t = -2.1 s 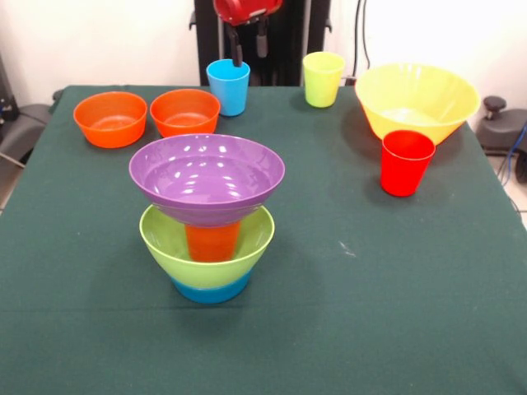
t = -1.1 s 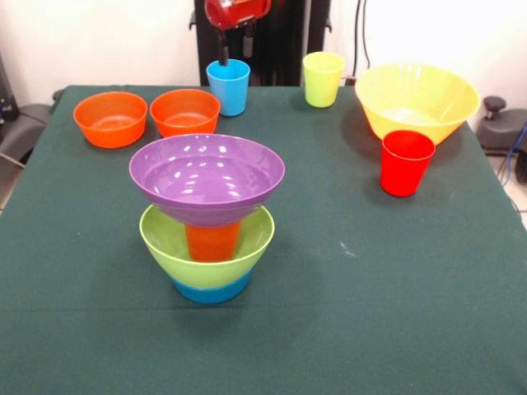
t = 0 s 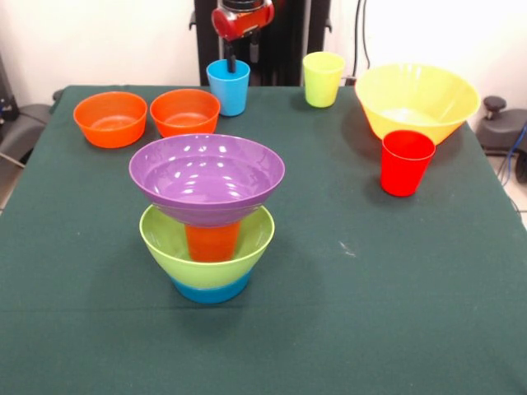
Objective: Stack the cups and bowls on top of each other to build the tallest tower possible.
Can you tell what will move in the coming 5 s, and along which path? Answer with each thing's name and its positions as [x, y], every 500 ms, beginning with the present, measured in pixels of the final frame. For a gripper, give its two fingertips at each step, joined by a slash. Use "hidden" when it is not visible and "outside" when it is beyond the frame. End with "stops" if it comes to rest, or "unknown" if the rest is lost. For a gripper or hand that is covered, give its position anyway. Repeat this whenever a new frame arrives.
blue cup: [228, 86] [229, 85] [231, 84] [232, 82] [233, 80] [231, 79] [228, 80] [217, 82] [212, 84] [208, 77] [196, 57]
orange bowl: [185, 115] [185, 115] [185, 115] [185, 115] [185, 115] [185, 115] [185, 115] [180, 120] [176, 124] stops
gripper: [257, 61]/[241, 69] [258, 60]/[241, 68] [258, 60]/[242, 68] [261, 60]/[245, 68] [253, 64]/[253, 64] [253, 64]/[253, 64] [250, 63]/[250, 63] [235, 64]/[235, 64] [233, 64]/[233, 64] [231, 59]/[231, 59] [218, 32]/[218, 32]

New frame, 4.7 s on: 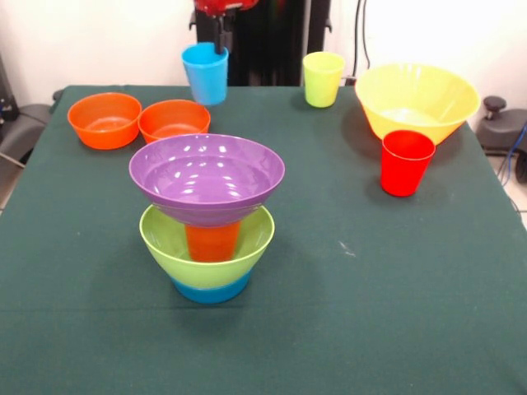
blue cup: [206, 72] [190, 46] [201, 34] [217, 26] [214, 16] [198, 12] [195, 20] [196, 34] [196, 50] [207, 72] [213, 83]
gripper: [229, 52]/[229, 52] [216, 23]/[216, 23] [228, 6]/[228, 6] outside outside outside outside outside [230, 15]/[230, 15] [238, 42]/[238, 42] [244, 54]/[244, 54]

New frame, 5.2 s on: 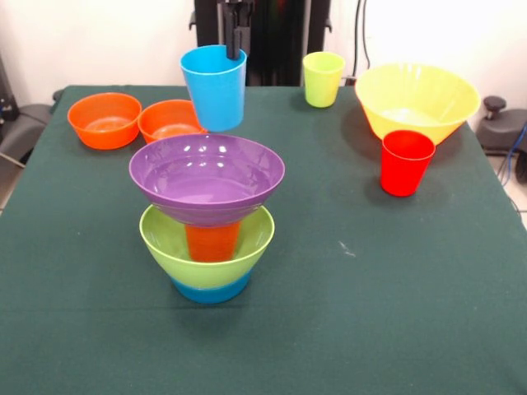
blue cup: [215, 86] [218, 93] [220, 97] [221, 99] [216, 98] [205, 99] [201, 100] [201, 102] [204, 111] [215, 120] [223, 124]
gripper: [244, 56]/[244, 56] [246, 63]/[246, 63] [250, 68]/[250, 68] [249, 68]/[249, 68] [246, 67]/[246, 67] [233, 68]/[233, 68] [231, 68]/[231, 68] [232, 69]/[232, 69] [233, 76]/[233, 76] [242, 87]/[242, 87] [251, 90]/[251, 90]

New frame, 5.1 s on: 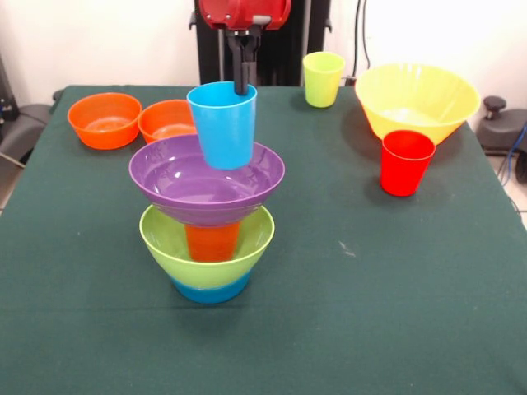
blue cup: [223, 124] [207, 128] [208, 137] [210, 144] [209, 146] [209, 146] [211, 146] [205, 152] [209, 156] stops
gripper: [251, 91]/[251, 91] [234, 96]/[234, 96] [233, 108]/[233, 108] [237, 114]/[237, 114] [236, 115]/[236, 115] [236, 115]/[236, 115] [237, 116]/[237, 116] [231, 121]/[231, 121] [238, 130]/[238, 130] [238, 130]/[238, 130] [247, 128]/[228, 132]

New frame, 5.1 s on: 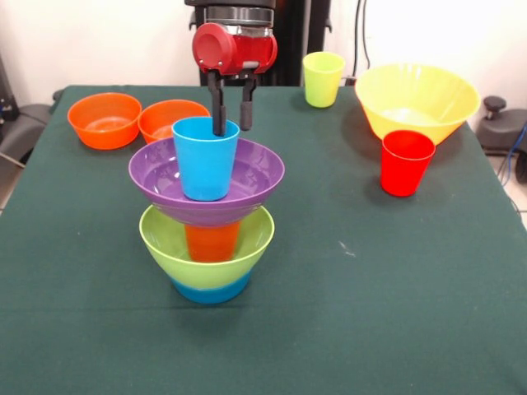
gripper: [247, 128]/[228, 132] [246, 127]/[227, 131] [235, 109]/[214, 110] [227, 75]/[203, 71] [240, 62]/[213, 60] [266, 54]/[240, 56] [283, 48]/[260, 51] [307, 51]/[285, 56] [326, 65]/[308, 73] [340, 76]/[323, 86] [354, 84]/[337, 95]

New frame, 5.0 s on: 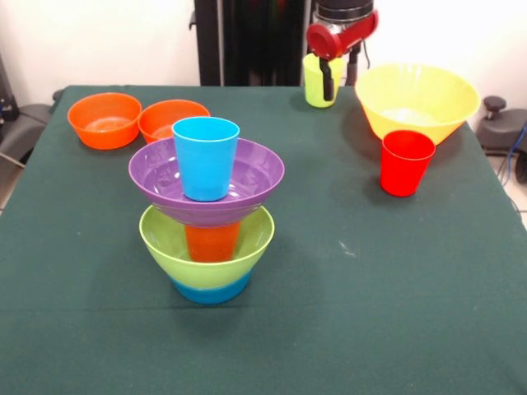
large yellow bowl: [416, 105] [416, 105] [416, 105] [416, 103] [415, 95] [441, 107] [441, 113] stops
gripper: [354, 84]/[337, 95] [370, 93]/[353, 105] [372, 96]/[355, 107] [361, 100]/[343, 110] [349, 107]/[331, 117] [341, 109]/[324, 118] [340, 109]/[323, 118] [340, 108]/[321, 117] [340, 103]/[321, 111] [350, 89]/[328, 97] [367, 79]/[345, 87]

